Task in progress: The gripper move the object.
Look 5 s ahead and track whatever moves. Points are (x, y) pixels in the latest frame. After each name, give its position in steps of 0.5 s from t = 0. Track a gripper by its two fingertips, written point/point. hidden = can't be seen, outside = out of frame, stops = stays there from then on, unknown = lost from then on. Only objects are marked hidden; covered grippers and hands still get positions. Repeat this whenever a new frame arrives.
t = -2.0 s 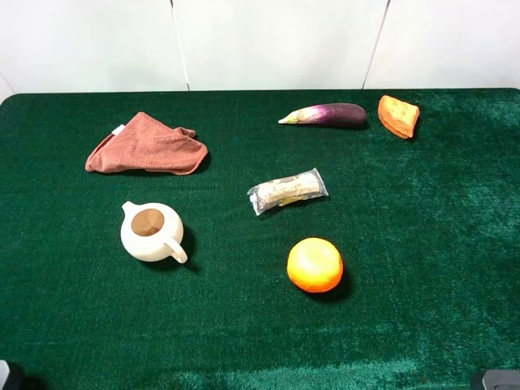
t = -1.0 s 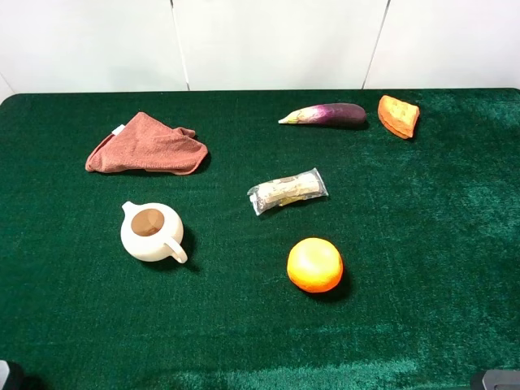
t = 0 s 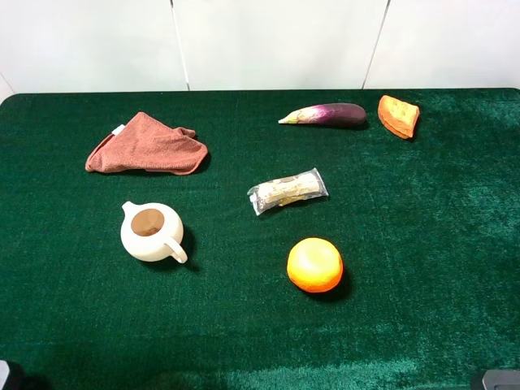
cream ceramic teapot: (153, 232) (153, 232) (153, 232) (153, 232) (153, 232) (153, 232) (153, 232) (154, 232) (159, 230) (163, 227) (163, 225)
black robot gripper: outside (0, 202)/(3, 205) (0, 217)/(43, 214) (7, 223)/(86, 221) (40, 222)/(122, 221) (71, 213)/(148, 214) (73, 216)/(151, 219) (82, 226)/(157, 228) (97, 230)/(164, 230) (110, 231)/(165, 230) (118, 230)/(157, 228)

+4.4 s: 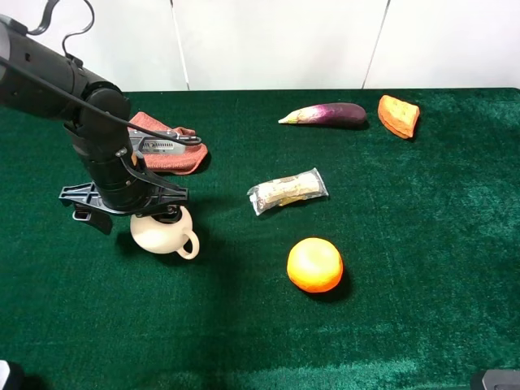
cream ceramic teapot: (163, 227) (163, 226) (163, 224) (163, 216) (164, 183) (166, 149) (214, 128) (264, 107) (311, 113) (346, 133) (367, 159)
black robot gripper: (108, 232)/(167, 230) (116, 230)/(159, 229) (124, 229)/(151, 228) (130, 222)/(144, 220) (131, 190)/(145, 187) (132, 159)/(145, 153) (179, 134)/(193, 130) (229, 109)/(244, 107) (278, 110)/(294, 112) (315, 127)/(331, 131) (340, 151)/(354, 156)

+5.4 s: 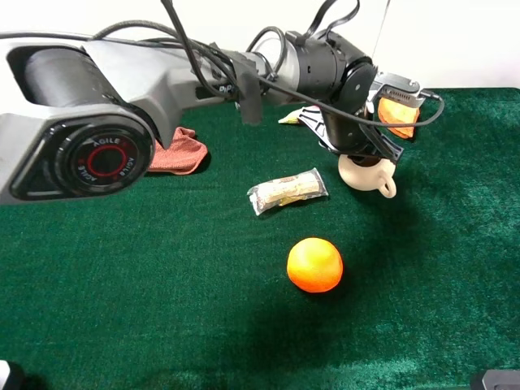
black robot gripper: (341, 160)/(354, 166) (334, 156)/(362, 171) (327, 153)/(369, 176) (321, 148)/(373, 176) (315, 137)/(371, 166) (303, 110)/(364, 143) (291, 83)/(356, 120) (280, 53)/(350, 94) (253, 22)/(328, 68) (172, 24)/(236, 77) (120, 55)/(140, 108)

